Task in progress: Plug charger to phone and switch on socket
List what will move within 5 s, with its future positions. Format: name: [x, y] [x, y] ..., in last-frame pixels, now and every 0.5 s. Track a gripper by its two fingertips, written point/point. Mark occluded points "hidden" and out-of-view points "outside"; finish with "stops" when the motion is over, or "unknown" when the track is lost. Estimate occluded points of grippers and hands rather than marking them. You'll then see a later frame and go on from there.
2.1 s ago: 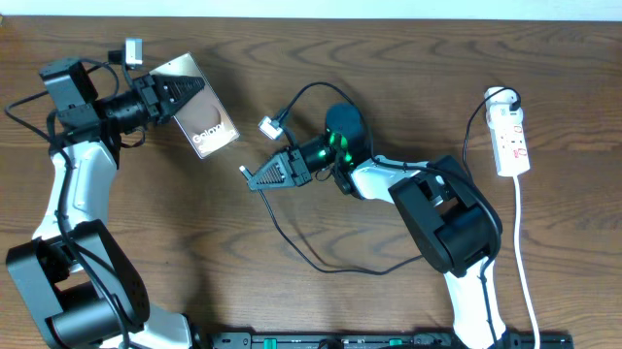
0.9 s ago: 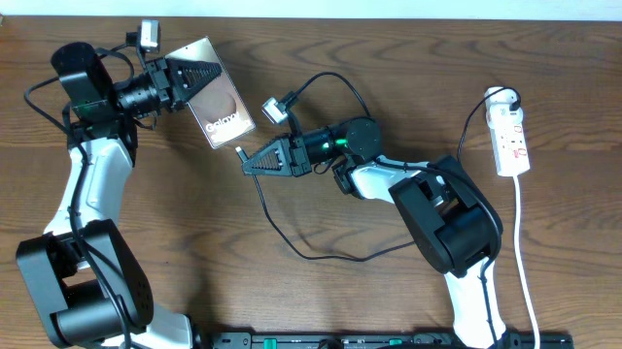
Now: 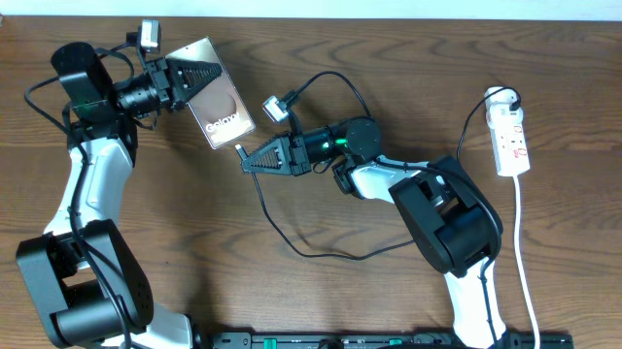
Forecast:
Galaxy smartphone: [211, 93] [211, 94] [213, 95] [215, 95] [216, 96] [216, 96] [216, 94] [217, 98] [218, 104] [197, 104] [180, 104]
black charging cable: [399, 245] [399, 244] [399, 244] [399, 244] [399, 244] [399, 244] [399, 242] [400, 241] [401, 241] [392, 235] [384, 231]
robot's left gripper: [219, 70]/[219, 70] [219, 71]/[219, 71] [223, 73]/[223, 72] [226, 73]/[226, 73] [226, 73]/[226, 73] [226, 73]/[226, 72] [225, 72]/[225, 71] [225, 72]/[225, 72] [229, 81]/[229, 81] [191, 79]/[191, 78] [180, 79]/[180, 78]
robot's right gripper: [245, 168]/[245, 168] [245, 167]/[245, 167] [246, 167]/[246, 167] [246, 166]/[246, 166] [247, 165]/[247, 165] [247, 164]/[247, 164] [246, 161]/[246, 161] [245, 159]/[245, 159] [246, 148]/[243, 147] [254, 131]/[255, 142] [303, 121]/[312, 142]

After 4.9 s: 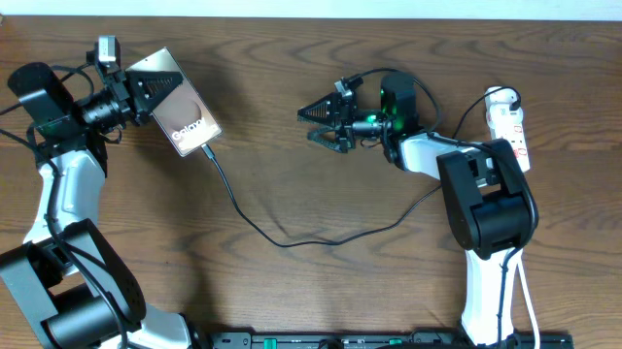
Galaxy smartphone: [175, 103] [198, 107] [224, 121] [253, 168] [252, 180] [252, 187] [253, 194] [252, 196] [249, 201] stops
black charging cable: [382, 230] [392, 234] [406, 243] [431, 269] [431, 271] stops
robot's left gripper: [180, 79]/[180, 78] [182, 79]/[182, 79] [236, 97]/[236, 96] [253, 154]/[254, 153] [253, 167]/[254, 166] [251, 175]/[252, 174] [251, 181]/[252, 179] [250, 183]/[254, 180] [247, 188]/[258, 177] [242, 193]/[254, 182] [239, 195]/[252, 183]
robot's right gripper: [300, 116]/[308, 136] [319, 130]/[346, 146] [366, 141]/[409, 156] [364, 146]/[408, 159] stops

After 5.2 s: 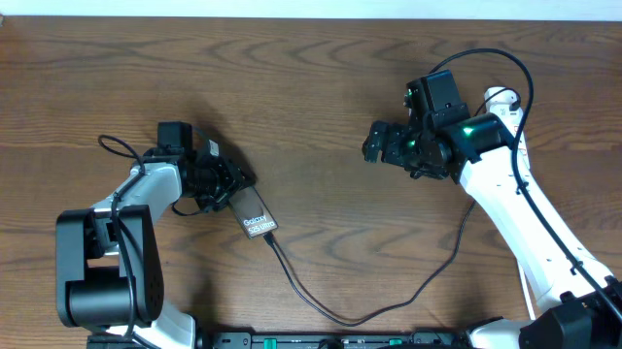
black charging cable: [433, 274] [436, 276] [439, 277] [441, 277] [443, 276] [446, 275] stops
robot's left gripper: [239, 195]/[252, 183] [237, 198]/[250, 186] [235, 201]/[249, 189] [235, 204]/[249, 191] [235, 209]/[249, 196] [235, 213]/[249, 200] [235, 215]/[249, 202] [232, 223]/[257, 198] [223, 221]/[253, 199] [186, 158]/[229, 143] [214, 133]/[260, 127]
robot's right gripper: [364, 148]/[409, 161] [364, 148]/[409, 161] [364, 148]/[409, 161] [365, 148]/[409, 161] [364, 148]/[409, 161] [364, 148]/[409, 161] [364, 148]/[409, 161] [365, 148]/[409, 161] [365, 147]/[410, 160] [366, 145]/[410, 159] [507, 86]/[554, 113]

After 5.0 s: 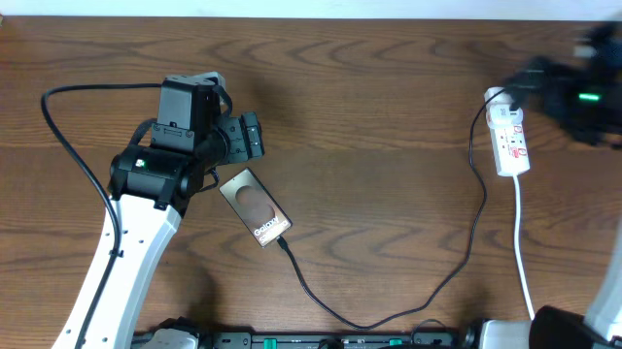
black charging cable: [451, 274] [451, 274] [451, 274] [460, 278] [464, 280] [455, 275] [457, 275] [455, 276] [453, 274] stops
robot's right gripper: [507, 86]/[554, 113] [544, 103]/[573, 123] [524, 93]/[557, 107] [493, 98]/[529, 111] [492, 102]/[527, 116] [511, 97]/[547, 114] [500, 109]/[534, 124] [486, 113]/[519, 126] [483, 112]/[516, 125] [482, 111]/[515, 124] [484, 115]/[519, 128]

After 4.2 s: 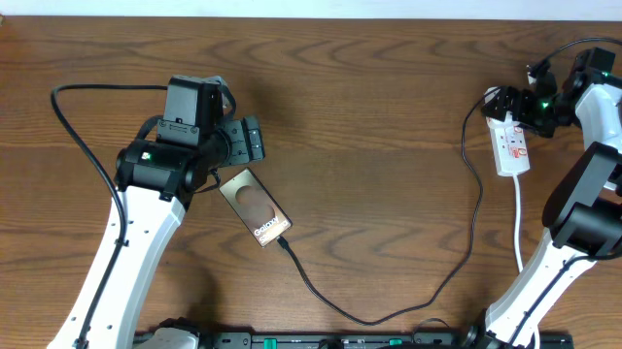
robot's left gripper: [214, 139]/[260, 133] [214, 139]/[260, 133] [214, 139]/[260, 133] [214, 141]/[260, 135] [214, 142]/[260, 136] [213, 145]/[259, 139] [213, 145]/[259, 139] [213, 146]/[259, 139] [213, 146]/[259, 139] [210, 155]/[256, 149] [207, 116]/[253, 112]
robot's right gripper: [482, 111]/[514, 124] [484, 114]/[518, 127] [483, 115]/[517, 129] [482, 110]/[515, 124] [481, 112]/[514, 126] [481, 117]/[514, 134] [509, 136]/[549, 160] [549, 106]/[599, 137] stops

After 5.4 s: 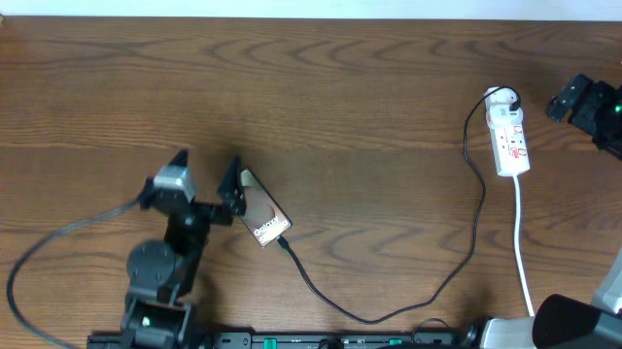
robot's left gripper: [187, 151]/[236, 157] [168, 189]/[215, 190] [168, 198]/[214, 197] stops
robot's right gripper: [550, 105]/[601, 136] [550, 105]/[601, 136] [550, 105]/[601, 136] [550, 105]/[601, 136] [550, 105]/[601, 136] [553, 99]/[604, 130] [484, 73]/[534, 90] [457, 147]/[505, 151] [459, 187]/[505, 196] [468, 193]/[516, 203] [468, 193]/[516, 203]

